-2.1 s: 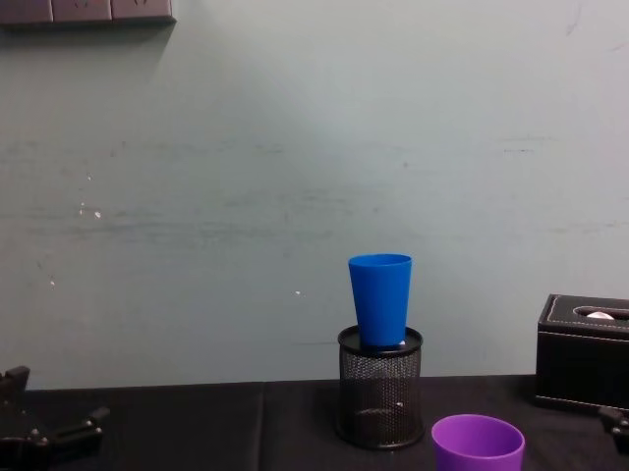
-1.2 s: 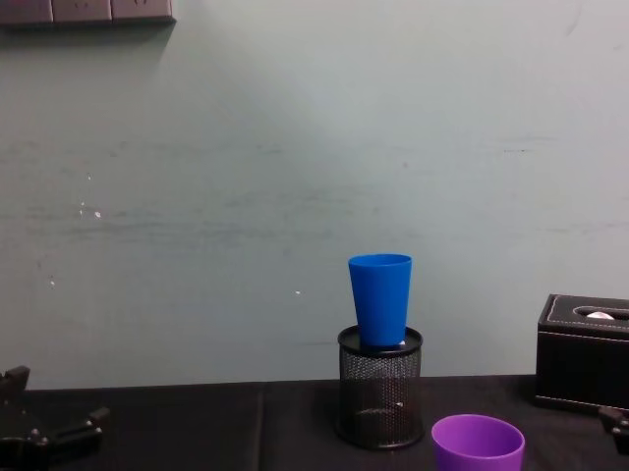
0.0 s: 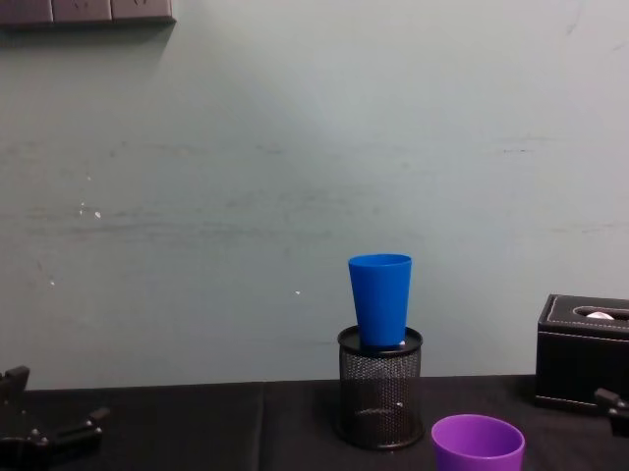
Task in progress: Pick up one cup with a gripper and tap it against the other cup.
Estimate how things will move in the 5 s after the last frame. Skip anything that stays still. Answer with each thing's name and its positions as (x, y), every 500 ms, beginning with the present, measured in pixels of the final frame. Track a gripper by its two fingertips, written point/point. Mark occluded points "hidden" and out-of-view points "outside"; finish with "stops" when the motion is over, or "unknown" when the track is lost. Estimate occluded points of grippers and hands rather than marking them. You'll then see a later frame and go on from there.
robot's right gripper: (602, 403)/outside (566, 397)/outside (517, 444)/(578, 409) outside/(537, 433) outside/(502, 445) outside/(499, 437) (433, 469)/(488, 430) (433, 469)/(487, 431) (439, 465)/(480, 434) stops

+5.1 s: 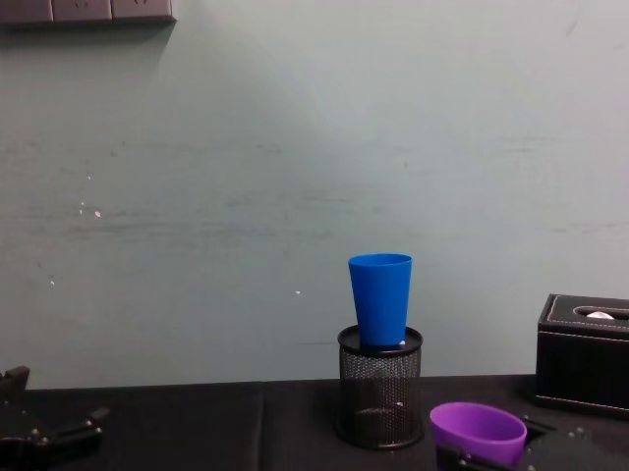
purple plastic cup: (477, 453) (489, 405) (510, 352) (511, 347) (511, 347) (511, 347) (511, 347) (504, 344) (482, 324) (461, 305) (446, 294)
robot's right gripper: (440, 456)/(480, 427) (453, 387)/(496, 365) (473, 326)/(521, 310) (472, 325)/(520, 309) (473, 325)/(521, 308) (472, 324)/(521, 308) (472, 324)/(521, 308) (469, 325)/(516, 310) (449, 302)/(494, 291) (429, 286)/(473, 276) (415, 273)/(457, 263)

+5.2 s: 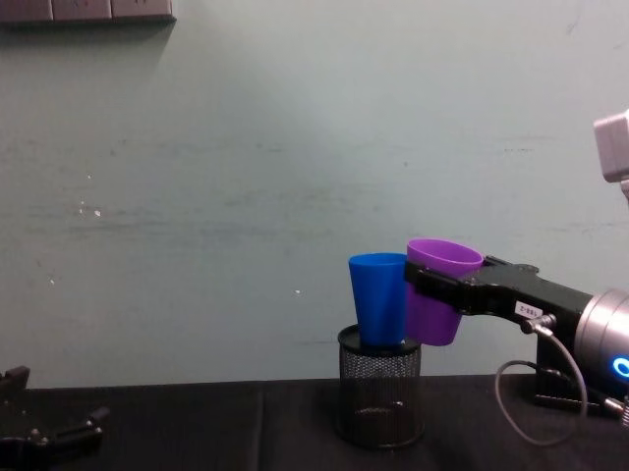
purple plastic cup: (439, 289) (430, 285) (424, 281) (421, 281) (419, 281) (423, 285) (429, 289) (435, 292) stops
robot's right gripper: (410, 270)/(452, 260) (400, 264)/(441, 254) (395, 261)/(435, 251) (393, 259)/(433, 249) (390, 262)/(431, 252) (392, 261)/(432, 251) (398, 265)/(439, 254) (405, 272)/(446, 260) stops

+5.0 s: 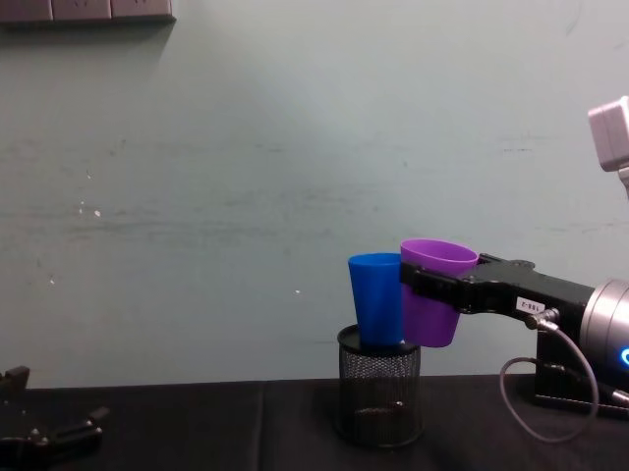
purple plastic cup: (434, 290) (434, 290) (434, 290) (434, 290) (441, 294) (461, 315) (473, 332) (490, 356) (489, 390) (481, 419) (471, 437)
robot's right gripper: (404, 271)/(445, 259) (404, 271)/(445, 259) (404, 271)/(445, 259) (404, 271)/(445, 259) (411, 269)/(452, 259) (428, 295)/(469, 283) (440, 312)/(481, 298) (454, 333)/(496, 317) (452, 365)/(492, 345) (448, 404)/(486, 382) (433, 434)/(470, 408)

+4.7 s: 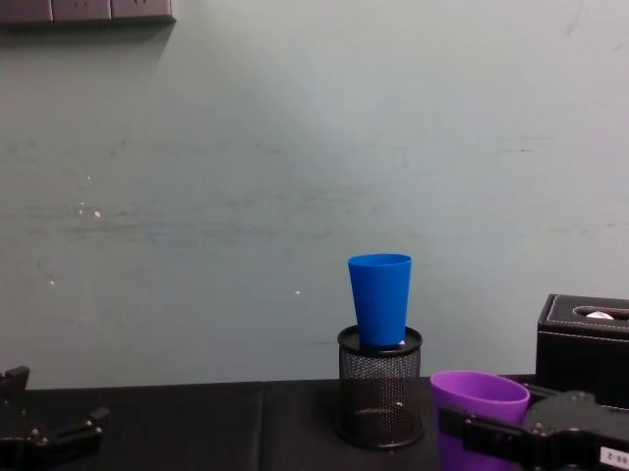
purple plastic cup: (478, 429) (467, 443) (469, 441) (476, 445) (485, 455) (478, 454) (475, 457) stops
robot's right gripper: (443, 415)/(480, 392) (430, 439)/(467, 411) (432, 436)/(469, 408) (438, 442)/(475, 412) (448, 462)/(485, 428) (443, 460)/(480, 428) (436, 464)/(472, 431) stops

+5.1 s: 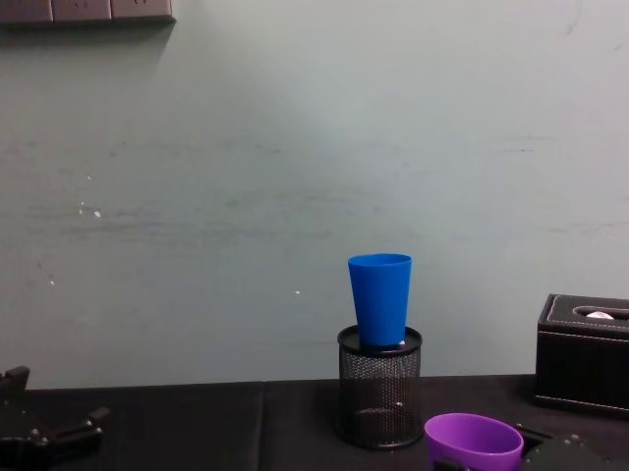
robot's right gripper: (437, 468)/(473, 435) (436, 469)/(475, 434) outside/(481, 430) (428, 469)/(478, 424) (427, 452)/(476, 406) (424, 419)/(475, 375) (422, 410)/(474, 368) (422, 410)/(475, 368) (446, 393)/(503, 358) (474, 379)/(534, 351) (506, 379)/(570, 358)

